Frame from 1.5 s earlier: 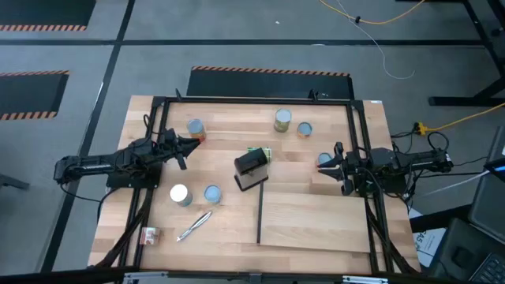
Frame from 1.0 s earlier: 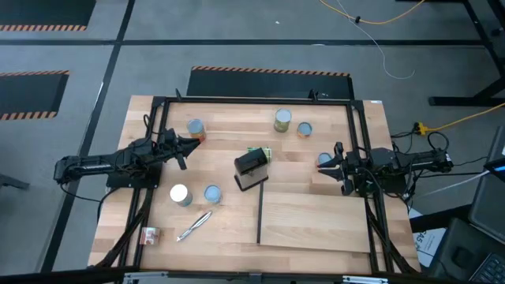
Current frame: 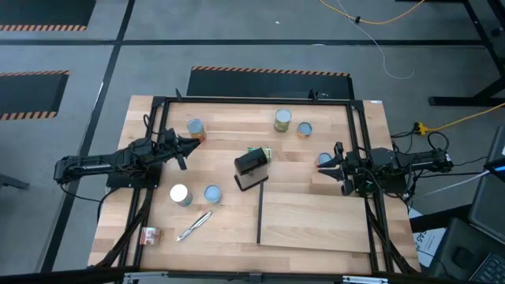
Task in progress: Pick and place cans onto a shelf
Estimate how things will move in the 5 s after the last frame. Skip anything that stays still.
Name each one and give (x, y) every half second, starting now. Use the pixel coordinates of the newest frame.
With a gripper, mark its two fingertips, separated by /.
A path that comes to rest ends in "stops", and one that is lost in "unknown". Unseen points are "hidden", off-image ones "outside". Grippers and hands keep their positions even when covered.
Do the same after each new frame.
robot's left gripper: (200, 140)/(201, 142) (200, 140)/(201, 142) (200, 140)/(201, 142) (199, 136)/(200, 139) (196, 131)/(198, 136) (192, 118)/(194, 125) (209, 116)/(214, 122) (201, 125)/(206, 130) (200, 127)/(205, 132) (198, 129)/(203, 134) (200, 131)/(200, 131)

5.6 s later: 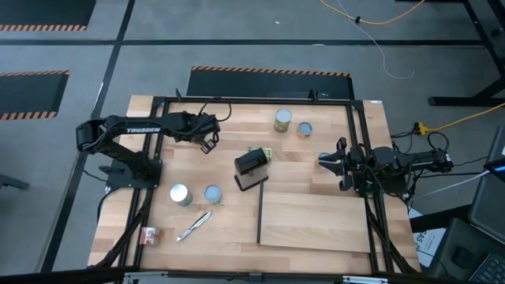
red and green labeled can: hidden hidden (216, 128) (233, 116) (251, 130) (267, 156) (276, 172) (280, 182) (282, 190) stops
robot's left gripper: (202, 133)/(202, 133) (206, 137)/(206, 137) (212, 129)/(212, 129) (224, 117)/(224, 117) (236, 134)/(236, 134) (252, 155)/(252, 155) (269, 181)/(269, 181) (273, 186)/(273, 186) stops
robot's right gripper: (319, 162)/(319, 158) (321, 154)/(322, 146) (330, 145)/(331, 135) (321, 140)/(323, 129) (309, 142)/(311, 131) (309, 148)/(311, 137) (313, 164)/(310, 152) (303, 174)/(298, 162) (285, 181)/(278, 171) (281, 187)/(274, 180) (284, 189)/(278, 182)

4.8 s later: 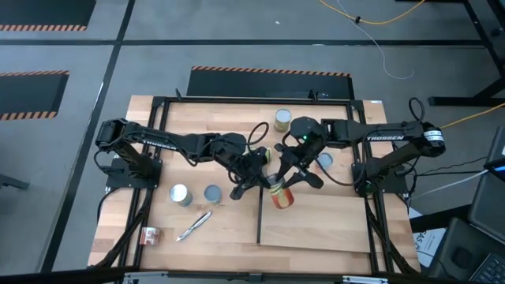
red and green labeled can: (280, 191) (279, 190) (286, 191) (293, 191) (300, 192) (320, 212) (336, 228) (344, 228) (348, 217) (351, 206) (352, 203)
robot's left gripper: (271, 187)/(271, 187) (272, 185)/(272, 185) (272, 184)/(272, 184) (274, 180)/(273, 183) (275, 176)/(274, 181) (276, 175)/(274, 180) (276, 175)/(274, 180) (276, 171)/(275, 176) stops
robot's right gripper: (283, 188)/(277, 182) (282, 186)/(278, 182) (281, 184)/(280, 184) (284, 183)/(284, 183) (306, 192)/(306, 192) (326, 216)/(326, 216) (342, 236)/(342, 236) (353, 244)/(353, 244) (353, 218)/(353, 218) (358, 208)/(358, 208) (356, 212)/(356, 212)

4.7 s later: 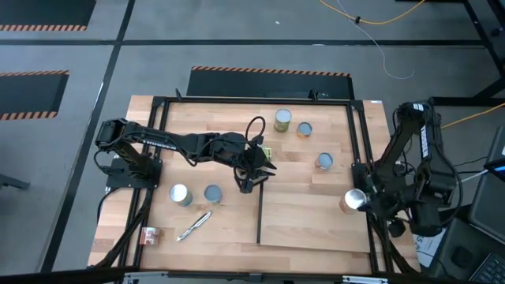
robot's left gripper: (277, 169)/(276, 174) (277, 169)/(276, 174) (277, 168)/(276, 173) (277, 168)/(276, 173) (277, 165)/(276, 170) (277, 165)/(276, 170) (277, 165)/(276, 170) (272, 164)/(272, 169) (234, 188)/(233, 193) (217, 198)/(218, 203) (217, 203)/(217, 208)
robot's right gripper: (358, 210)/(358, 210) (356, 213)/(356, 213) (356, 214)/(355, 214) (355, 215)/(355, 214) (357, 212)/(356, 210) (357, 212)/(356, 210) (364, 216)/(363, 214) (347, 205)/(347, 203) (329, 186)/(330, 182) (316, 171)/(319, 161) (303, 173)/(303, 164)

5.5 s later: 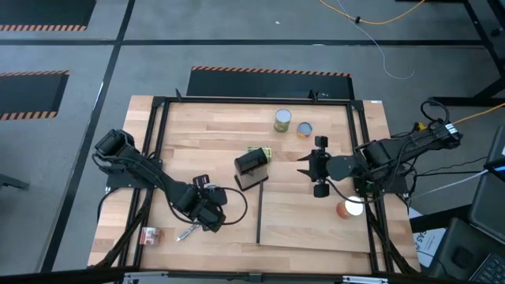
white can with colorful label: (213, 195) (213, 195) (213, 195) (213, 195) (217, 196) (236, 200) (261, 196) (280, 193) (287, 187) stops
robot's left gripper: (215, 199)/(216, 203) (215, 199)/(217, 203) (216, 199)/(217, 203) (216, 200)/(216, 200) (220, 202)/(220, 202) (233, 208)/(233, 208) (256, 199)/(256, 199) (273, 196)/(273, 196) (285, 190)/(285, 190) stops
robot's right gripper: (298, 170)/(298, 161) (298, 173)/(298, 164) (298, 173)/(298, 164) (298, 173)/(298, 164) (297, 173)/(296, 164) (296, 182)/(294, 173) (293, 182)/(291, 172) (294, 184)/(292, 174) (294, 193)/(291, 184) (289, 196)/(286, 186) (293, 194)/(290, 185)

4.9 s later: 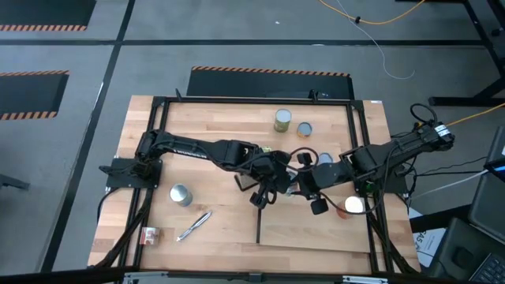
white can with colorful label: (289, 184) (289, 183) (289, 183) (291, 182) (305, 201) (326, 229) (343, 240) (350, 239) (350, 236) stops
robot's right gripper: (292, 194)/(289, 185) (292, 192)/(291, 187) (292, 190)/(292, 189) (294, 191)/(293, 190) (308, 206)/(308, 204) (331, 234)/(330, 232) (351, 248)/(350, 246) (353, 246)/(353, 245) (354, 246)/(353, 244) (355, 243)/(354, 240) (357, 243)/(354, 237)

